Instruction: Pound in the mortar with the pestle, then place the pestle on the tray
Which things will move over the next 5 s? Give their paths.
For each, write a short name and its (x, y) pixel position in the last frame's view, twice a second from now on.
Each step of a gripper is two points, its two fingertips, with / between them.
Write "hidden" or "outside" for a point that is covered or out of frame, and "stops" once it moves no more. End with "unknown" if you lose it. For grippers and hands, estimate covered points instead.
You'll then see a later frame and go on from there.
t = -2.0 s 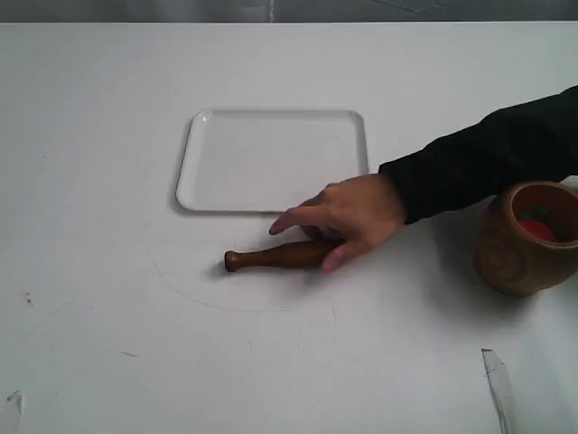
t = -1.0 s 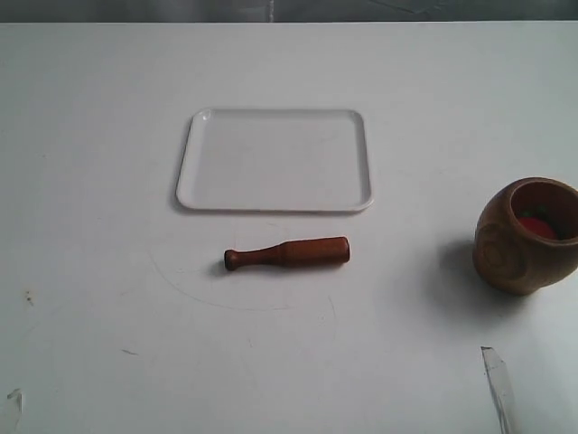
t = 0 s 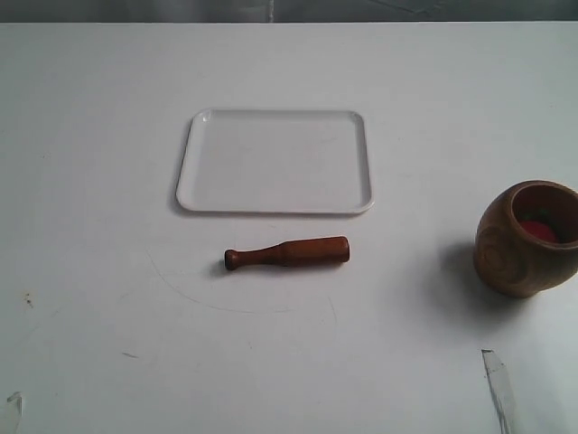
brown wooden pestle: (290, 253) (290, 252) (290, 252) (290, 251) (290, 251) (290, 251) (290, 251) (313, 200) (370, 72) (557, 174) hidden
robot's right gripper: outside outside outside outside outside (283, 152)/(283, 152) (251, 288)/(241, 244) (254, 270)/(252, 236) (271, 0)/outside outside outside

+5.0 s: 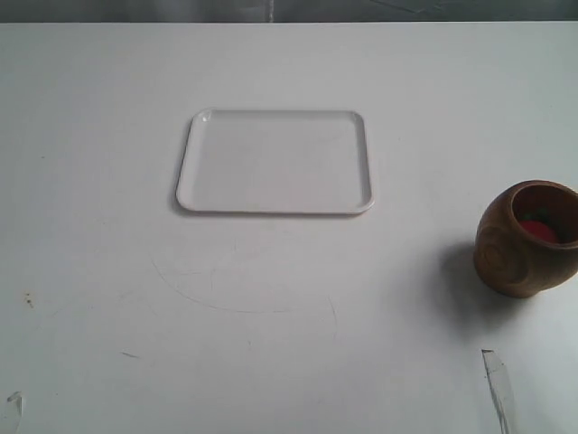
brown wooden pestle: hidden (564, 192) (549, 175) hidden hidden (571, 192) (573, 186) (574, 171) (571, 121) (502, 117) (389, 144)
robot's right gripper: outside outside (524, 149)/(549, 150) outside outside outside (533, 143)/(559, 141) outside (548, 129)/(575, 128) outside (249, 139)/(252, 122)

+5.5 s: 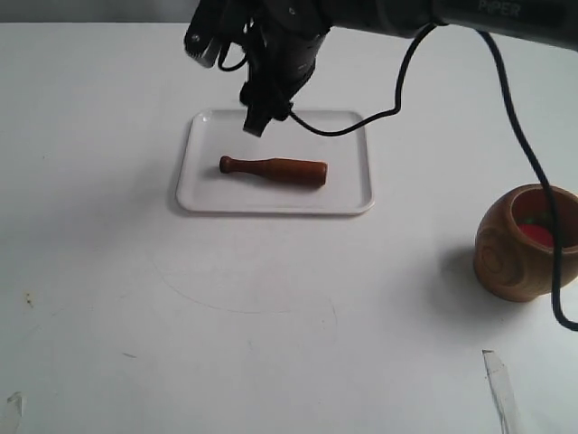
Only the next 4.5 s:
brown wooden pestle: (276, 170) (273, 185) (270, 192) stops
robot's right gripper: (266, 110)/(285, 66) outside outside outside outside outside outside outside outside outside

